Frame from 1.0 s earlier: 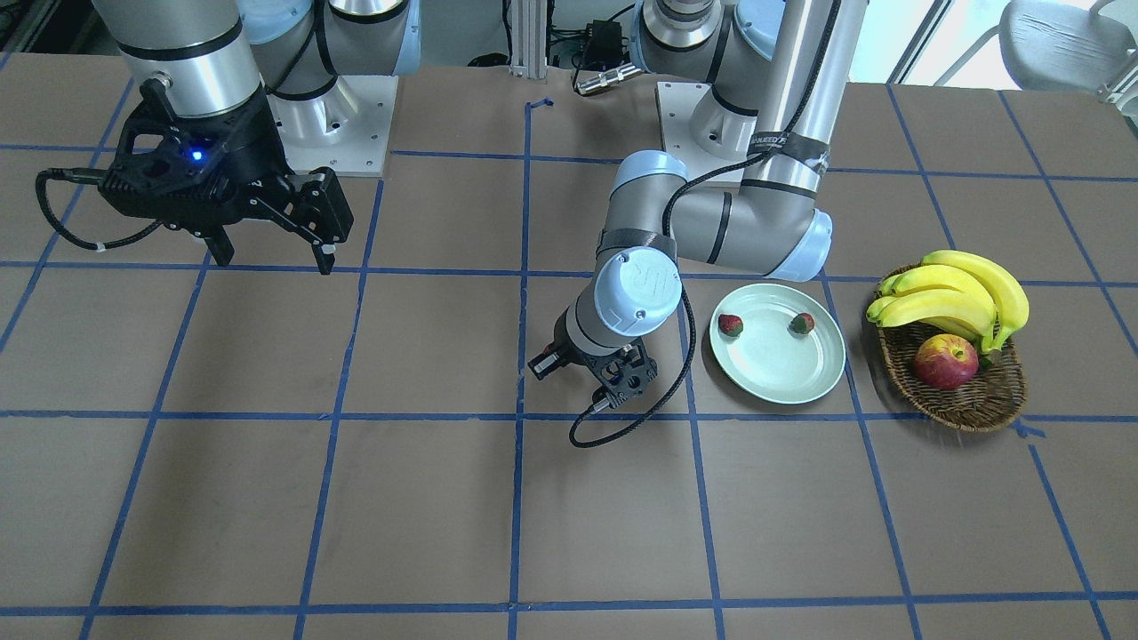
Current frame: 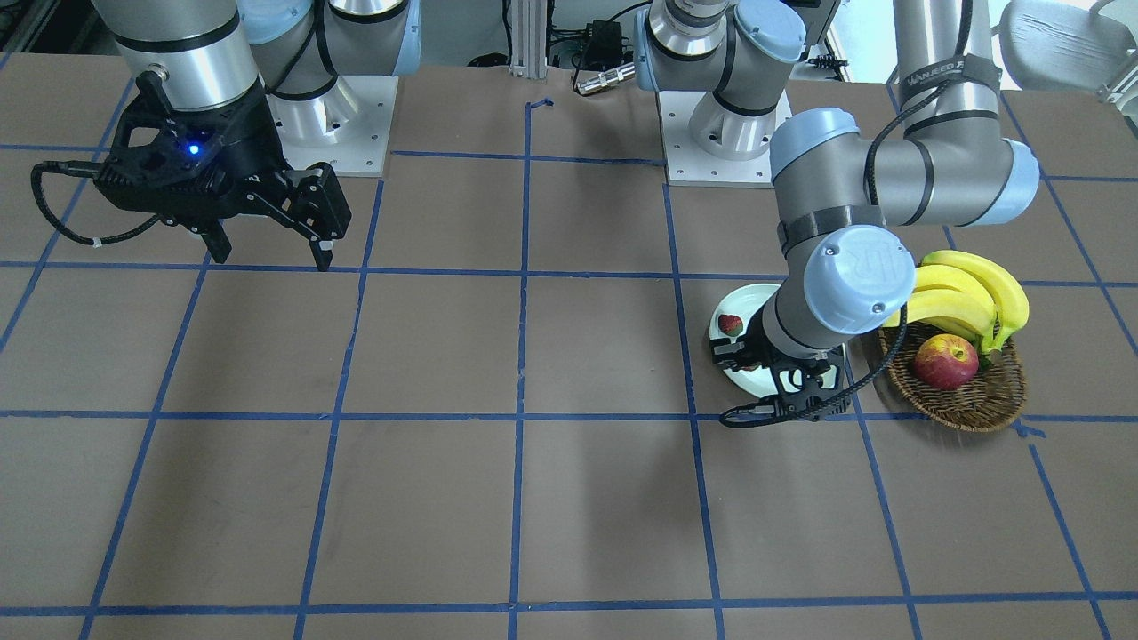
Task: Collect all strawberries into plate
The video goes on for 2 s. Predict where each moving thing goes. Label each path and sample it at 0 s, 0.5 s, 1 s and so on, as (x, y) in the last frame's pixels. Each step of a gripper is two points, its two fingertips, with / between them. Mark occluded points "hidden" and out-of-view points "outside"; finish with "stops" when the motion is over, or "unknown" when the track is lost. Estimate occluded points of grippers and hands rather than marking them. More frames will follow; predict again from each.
robot's left gripper: (752, 361)/(728, 364) (813, 340)/(789, 338) (820, 338)/(767, 334) (870, 323)/(792, 318) (893, 239)/(805, 236)

